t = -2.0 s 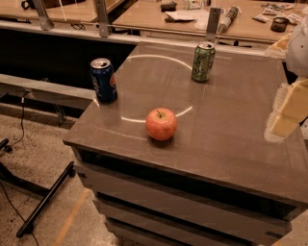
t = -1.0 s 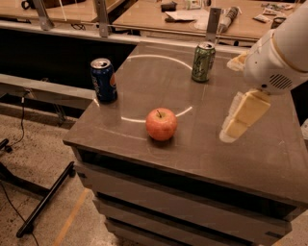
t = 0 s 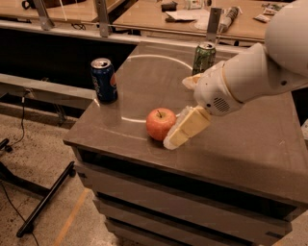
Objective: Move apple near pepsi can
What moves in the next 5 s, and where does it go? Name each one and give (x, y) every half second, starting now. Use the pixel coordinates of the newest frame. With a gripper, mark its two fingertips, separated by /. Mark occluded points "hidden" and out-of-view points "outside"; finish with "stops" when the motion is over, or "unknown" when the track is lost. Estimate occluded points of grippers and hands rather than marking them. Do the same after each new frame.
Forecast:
red apple: (161, 124) (159, 122) (154, 114) (154, 114) (154, 114) (154, 114) (154, 114) (152, 111) (150, 109) (150, 108) (148, 112)
robot gripper with yellow fingers: (168, 145)/(184, 82) (149, 145)/(165, 91) (141, 142)/(154, 100) (142, 139)/(155, 102) (144, 135)/(154, 104) (144, 135)/(154, 104) (144, 135)/(154, 104) (143, 132)/(153, 102) (142, 130)/(151, 99) (141, 129)/(151, 98) (141, 134)/(155, 93)

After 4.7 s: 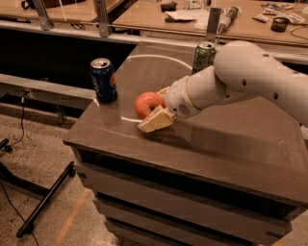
red apple: (150, 107) (147, 115) (145, 114) (143, 111) (141, 111) (139, 110) (139, 104) (141, 97) (140, 92) (139, 90) (138, 90)
robot gripper with yellow fingers: (141, 127)/(150, 98) (142, 137)/(157, 90) (141, 135)/(153, 94) (138, 128)/(146, 100) (137, 128)/(144, 101) (135, 127)/(143, 100) (136, 121)/(142, 94) (137, 113)/(144, 87) (136, 109)/(143, 83) (135, 106)/(142, 81) (134, 105)/(141, 80)

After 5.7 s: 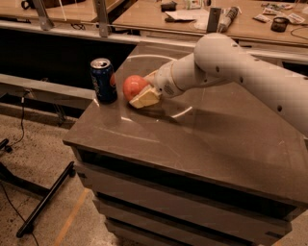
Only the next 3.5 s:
red apple: (136, 89) (134, 89) (133, 88) (139, 87) (143, 87) stops
robot gripper with yellow fingers: (132, 103)/(140, 80) (131, 103)/(138, 81) (129, 105)/(139, 79) (127, 115)/(147, 68) (127, 114)/(147, 67) (132, 111)/(151, 59) (140, 107)/(160, 50) (145, 103)/(167, 42)

